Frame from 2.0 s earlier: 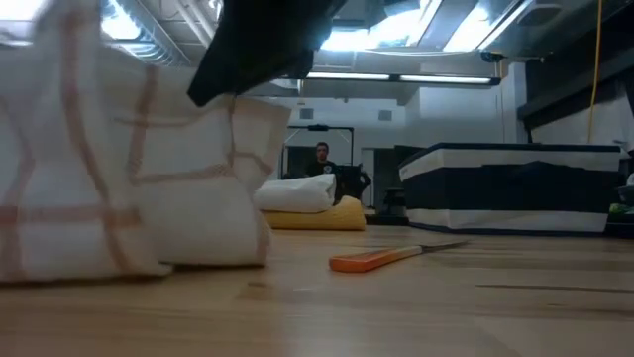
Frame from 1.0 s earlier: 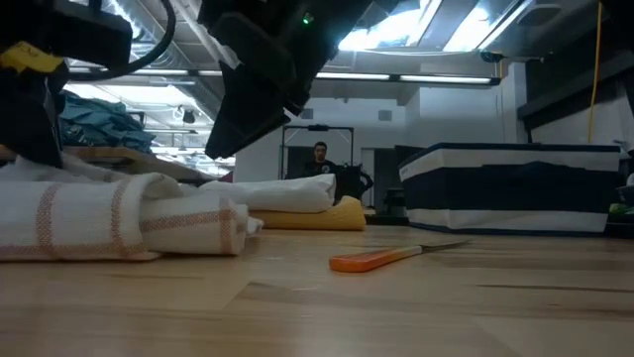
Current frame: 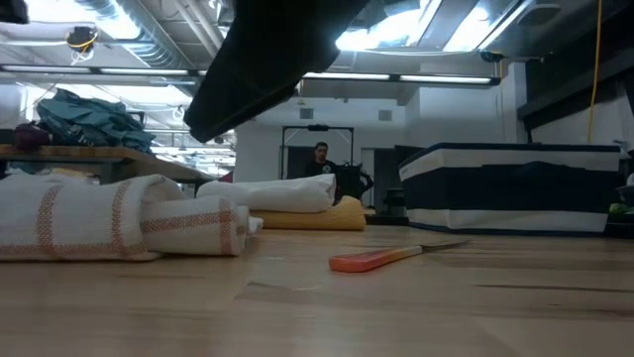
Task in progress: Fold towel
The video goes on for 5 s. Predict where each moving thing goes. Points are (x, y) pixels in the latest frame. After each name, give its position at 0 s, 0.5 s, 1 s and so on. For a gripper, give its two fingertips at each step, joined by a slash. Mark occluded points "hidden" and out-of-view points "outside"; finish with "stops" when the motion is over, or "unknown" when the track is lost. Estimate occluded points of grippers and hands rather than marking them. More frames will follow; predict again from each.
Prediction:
white towel with red stripes: (114, 218) (113, 219) (112, 219) (111, 219) (111, 220) (123, 162) (133, 148) (136, 150) (134, 148) (138, 169) (143, 196)
robot's right gripper: (193, 129)/(198, 140) (197, 181)/(200, 181) (191, 211)/(198, 200) (195, 282)/(202, 258) (189, 281)/(190, 279) (140, 80)/(143, 87) outside outside (178, 8)/(181, 11) (207, 86)/(209, 87) (198, 141)/(204, 142)

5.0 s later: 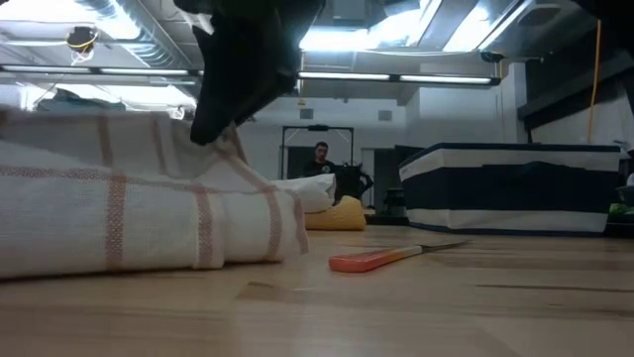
white towel with red stripes: (143, 196) (143, 218) (143, 218) (141, 219) (137, 221) stops
robot's left gripper: outside (22, 96)/(14, 106) (13, 122)/(5, 124) outside outside (50, 186)/(50, 187) (46, 229)/(46, 229) (56, 134)/(56, 134) outside outside outside
robot's right gripper: (198, 141)/(204, 142) (202, 146)/(219, 142) (192, 154)/(212, 158) (202, 220)/(221, 215) (164, 161)/(189, 164) (155, 150)/(179, 152) (186, 215)/(207, 212) (172, 162)/(194, 166) (233, 115)/(249, 128) (289, 136)/(298, 146) (281, 134)/(291, 144)

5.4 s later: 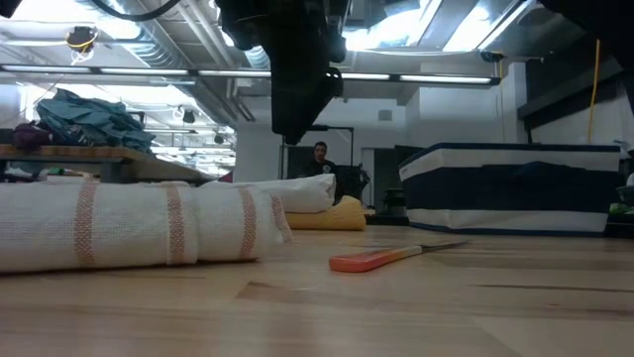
white towel with red stripes: (137, 225) (137, 225) (137, 225) (138, 224) (140, 223) (141, 223) (139, 221) (134, 217) (129, 212) (138, 201) (156, 185)
robot's left gripper: outside outside outside outside outside outside outside outside outside (30, 218)/(32, 218) (104, 191)/(105, 191)
robot's right gripper: (280, 136)/(291, 146) (300, 218)/(315, 224) (271, 229)/(290, 237) (253, 225)/(275, 234) (258, 231)/(282, 243) (294, 225)/(316, 240) (239, 181)/(266, 199) (236, 235)/(266, 245) (227, 263)/(250, 269) (159, 235)/(166, 238) (188, 203)/(191, 205)

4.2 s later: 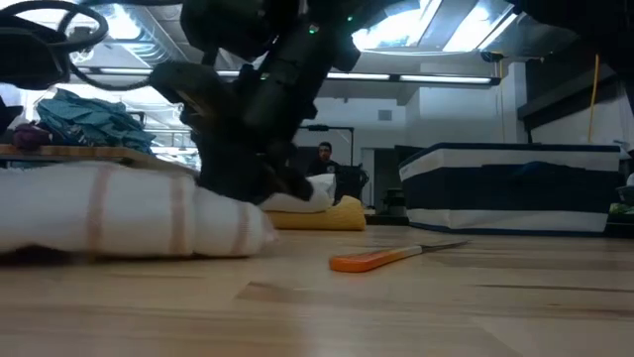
white towel with red stripes: (127, 210) (145, 194) (163, 179) (202, 165) (243, 154) (270, 158) (279, 163) (278, 173) (277, 175) (277, 176) (278, 180)
robot's left gripper: outside (57, 204)/(58, 204) (132, 179)/(132, 179) (179, 157)/(179, 157) (213, 139)/(213, 139) (250, 144)/(251, 144) (249, 159)/(252, 160) (238, 161)/(245, 165) (251, 138)/(258, 141) (259, 146)/(265, 149) (253, 201)/(260, 205)
robot's right gripper: (201, 253)/(207, 255) (168, 223)/(169, 224) (209, 185)/(211, 185) (252, 167)/(254, 168) (279, 153)/(281, 154) (304, 160)/(306, 160) (310, 165)/(312, 165) (311, 172)/(323, 172) (314, 163)/(328, 161) (297, 155)/(311, 155) (307, 206)/(321, 202)

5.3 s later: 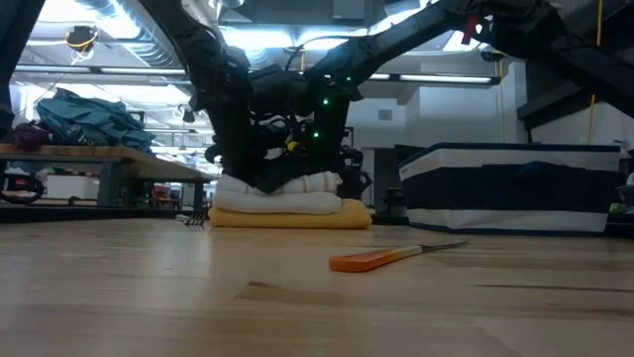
robot's left gripper: (253, 204)/(259, 209) (254, 150)/(260, 152) (244, 164)/(249, 164) (242, 203)/(245, 206) (254, 171)/(258, 173) (248, 102)/(252, 101) (226, 60)/(229, 56) (225, 55)/(226, 49) (225, 57)/(226, 52) (251, 105)/(254, 104) (280, 167)/(287, 169)
robot's right gripper: (310, 208)/(323, 203) (302, 165)/(316, 163) (298, 172)/(311, 171) (319, 214)/(331, 210) (310, 189)/(322, 186) (261, 135)/(275, 137) (261, 173)/(275, 174) (258, 182)/(272, 184) (274, 141)/(287, 144) (301, 83)/(313, 87) (336, 67)/(346, 73)

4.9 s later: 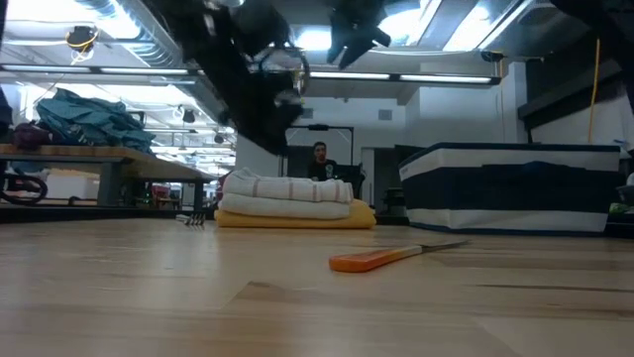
white towel with red stripes: (287, 188) (287, 189) (279, 185) (248, 172) (240, 168) stops
plain white towel: (284, 207) (284, 207) (275, 207) (236, 205) (224, 204) stops
yellow towel: (296, 218) (296, 218) (295, 220) (273, 225) (265, 227) stops
robot's left gripper: (280, 155)/(287, 156) (273, 203)/(279, 206) (263, 220)/(269, 223) (239, 199)/(245, 199) (240, 114)/(245, 106) (150, 53)/(153, 39) (123, 29)/(120, 11) (122, 2)/outside (113, 19)/(104, 4) (111, 68)/(108, 64) (91, 158)/(91, 155)
robot's right gripper: (327, 63)/(338, 69) (349, 73)/(359, 78) (354, 74)/(363, 79) (361, 53)/(367, 65) outside/(377, 17) outside outside outside outside outside/(540, 0) (514, 63)/(506, 96)

